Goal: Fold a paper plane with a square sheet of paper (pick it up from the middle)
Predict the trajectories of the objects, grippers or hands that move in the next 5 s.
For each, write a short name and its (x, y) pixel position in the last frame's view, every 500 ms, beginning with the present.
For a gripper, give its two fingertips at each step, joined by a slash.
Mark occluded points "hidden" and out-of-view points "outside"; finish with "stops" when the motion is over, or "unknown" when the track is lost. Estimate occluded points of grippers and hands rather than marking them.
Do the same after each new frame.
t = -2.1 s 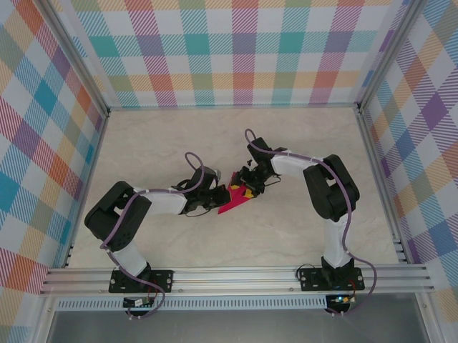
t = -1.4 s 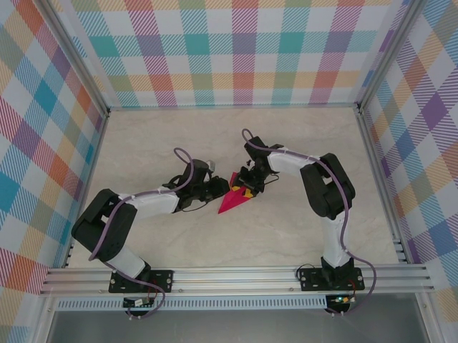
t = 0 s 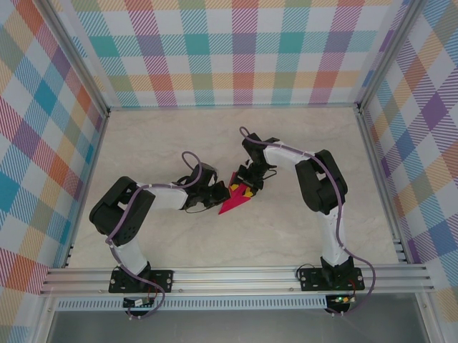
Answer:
robot's left gripper: (229, 196)/(229, 196) (228, 197)/(229, 197) (227, 187)/(228, 186) (229, 194)/(229, 194) stops
robot's right gripper: (234, 191)/(243, 196) (235, 191)/(243, 196) (236, 191)/(244, 196) (236, 191)/(244, 196) (236, 192)/(244, 196) (235, 192)/(244, 196) (236, 192)/(244, 196) (236, 188)/(245, 193) (242, 186)/(243, 187) (237, 192)/(237, 192) (238, 193)/(238, 193)

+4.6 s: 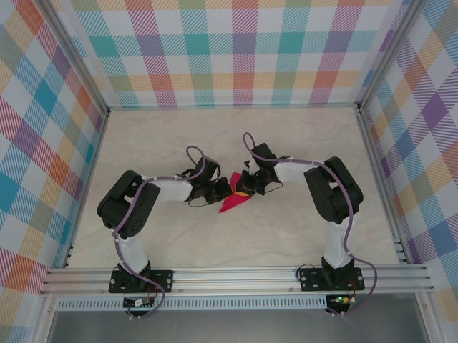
robot's right gripper: (236, 193)/(236, 193) (238, 193)/(238, 193) (237, 187)/(237, 187) (241, 186)/(241, 186) (246, 176)/(247, 176) (240, 186)/(240, 186) (258, 170)/(258, 170) (241, 182)/(242, 182) (237, 189)/(237, 189) stops

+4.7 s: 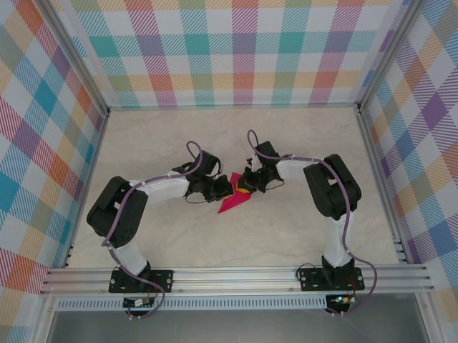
robot's left gripper: (231, 195)/(233, 194) (227, 204)/(229, 203) (225, 205)/(227, 204) (224, 206)/(226, 205) (225, 207)/(227, 207) (223, 209)/(225, 208) (222, 210)/(225, 209) (222, 210)/(223, 210) (220, 213)/(222, 212) (218, 214)/(221, 213) (221, 208)/(223, 207)

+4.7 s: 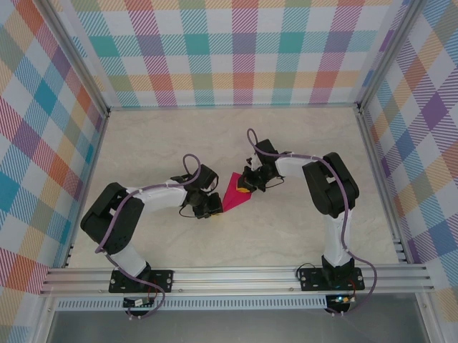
robot's left gripper: (218, 214)/(221, 213) (225, 205)/(226, 205) (224, 207)/(224, 207) (224, 207)/(224, 207) (224, 207)/(224, 207) (223, 207)/(223, 207) (223, 207)/(223, 207) (224, 207)/(224, 207) (224, 207)/(224, 207) (224, 202)/(224, 202) (232, 200)/(232, 200)
robot's right gripper: (237, 190)/(237, 190) (237, 190)/(237, 190) (237, 190)/(237, 190) (232, 196)/(232, 196) (229, 202)/(229, 202) (231, 199)/(231, 199) (246, 182)/(246, 182) (256, 170)/(257, 171) (234, 190)/(234, 190) stops

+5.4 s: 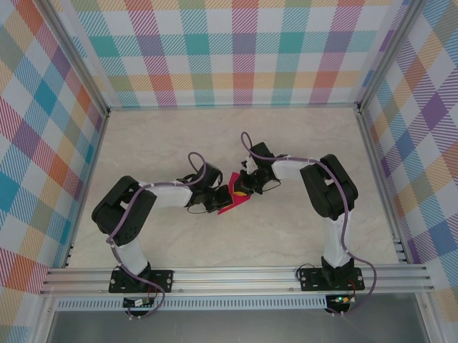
red folded paper plane: (237, 191) (236, 191) (236, 191) (236, 192) (236, 192) (236, 192) (236, 192) (236, 192) (236, 192) (236, 192) (232, 167)
robot's left gripper: (231, 204)/(231, 204) (228, 204)/(228, 204) (231, 200)/(231, 200) (224, 204)/(224, 204) (221, 209)/(221, 209) (217, 212)/(217, 212) (205, 216)/(208, 215) (194, 192)/(211, 186) (193, 185)/(215, 177) (195, 188)/(214, 176) (206, 179)/(221, 166)
robot's right gripper: (234, 193)/(234, 193) (234, 193)/(234, 193) (234, 193)/(234, 193) (234, 193)/(234, 193) (234, 193)/(234, 193) (234, 193)/(234, 193) (232, 190)/(235, 191) (241, 174)/(252, 180) (241, 181)/(248, 187) (236, 179)/(237, 180) (234, 154)/(234, 155)

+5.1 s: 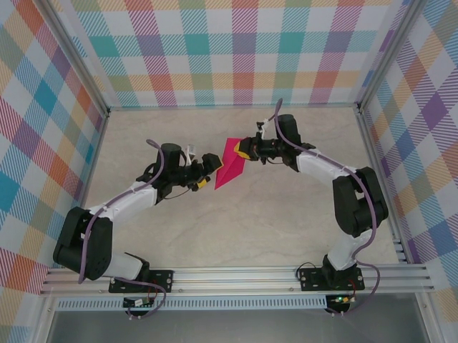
red folded paper plane: (230, 161) (226, 163) (228, 168) (224, 171) (208, 173) (205, 178) (215, 186) (216, 186) (216, 186) (221, 189) (226, 192)
robot's left gripper: (210, 178)/(222, 164) (219, 168)/(225, 158) (223, 167)/(225, 163) (220, 171)/(221, 170) (200, 170)/(201, 170) (202, 176)/(204, 177) (217, 182)/(233, 183) (176, 177)/(196, 167) (158, 188)/(177, 174) (161, 187)/(181, 173) (167, 190)/(186, 176)
robot's right gripper: (234, 150)/(234, 151) (231, 150)/(231, 151) (230, 155)/(231, 156) (232, 156)/(238, 164) (250, 161)/(266, 171) (275, 169)/(295, 180) (269, 173)/(288, 182) (215, 184)/(231, 188) (199, 192)/(213, 195) (208, 205)/(223, 201) (217, 192)/(232, 190)

